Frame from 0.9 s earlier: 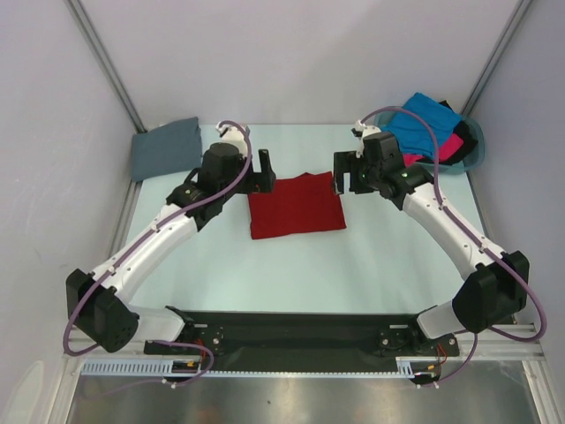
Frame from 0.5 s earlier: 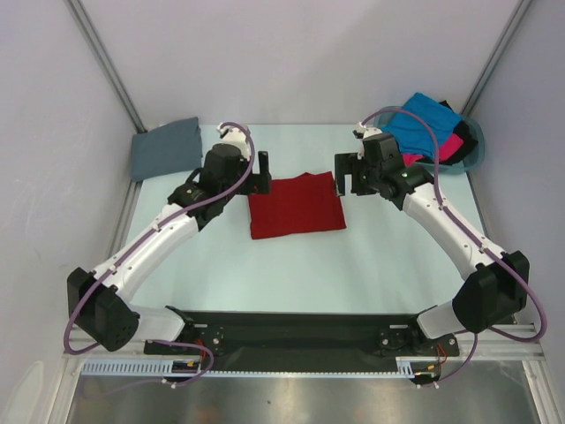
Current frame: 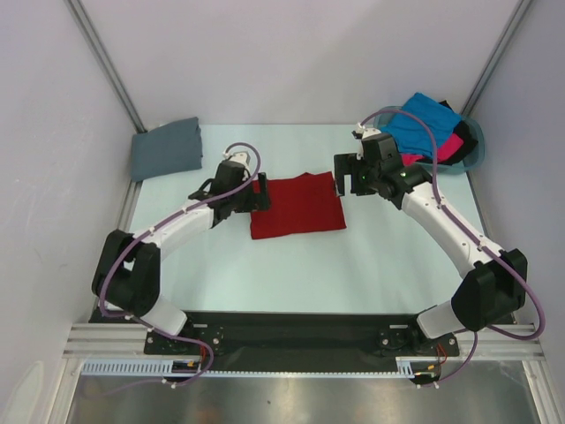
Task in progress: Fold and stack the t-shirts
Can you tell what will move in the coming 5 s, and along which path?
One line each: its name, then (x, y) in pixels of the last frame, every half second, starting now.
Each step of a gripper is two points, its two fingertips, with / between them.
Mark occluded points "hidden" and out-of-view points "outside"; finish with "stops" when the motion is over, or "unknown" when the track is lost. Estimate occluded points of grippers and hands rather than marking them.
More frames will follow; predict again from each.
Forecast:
folded red t-shirt: (296, 206) (296, 206) (296, 206) (298, 206) (309, 208) (300, 195) (278, 173) (230, 137) (181, 137) (172, 138) (169, 144)
robot's left gripper: (242, 203)/(269, 201) (244, 203)/(266, 195) (249, 207)/(270, 198) (262, 206)/(280, 198) (281, 213)/(282, 213) (282, 199)/(282, 199) (265, 164)/(265, 164) (220, 122)/(220, 122) (158, 124)/(158, 124) (142, 131)/(142, 131) (127, 131)/(133, 128)
robot's right gripper: (335, 188)/(365, 185) (339, 186)/(368, 184) (339, 187)/(368, 184) (338, 186)/(367, 184) (338, 188)/(368, 186) (340, 190)/(368, 188) (337, 191)/(364, 190) (331, 192)/(358, 191) (323, 191)/(349, 190) (318, 193)/(343, 191) (315, 196)/(340, 194)

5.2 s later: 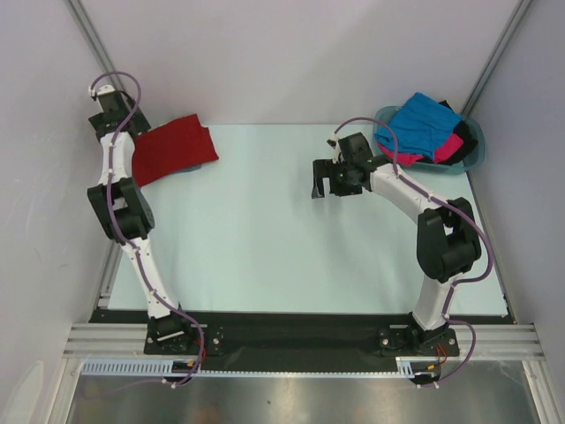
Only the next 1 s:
robot's left gripper: (114, 140)/(139, 127) (146, 126)/(173, 114) (233, 170)/(262, 169)
robot's right gripper: (313, 196)/(338, 194) (313, 197)/(338, 195) (325, 203)/(351, 200)

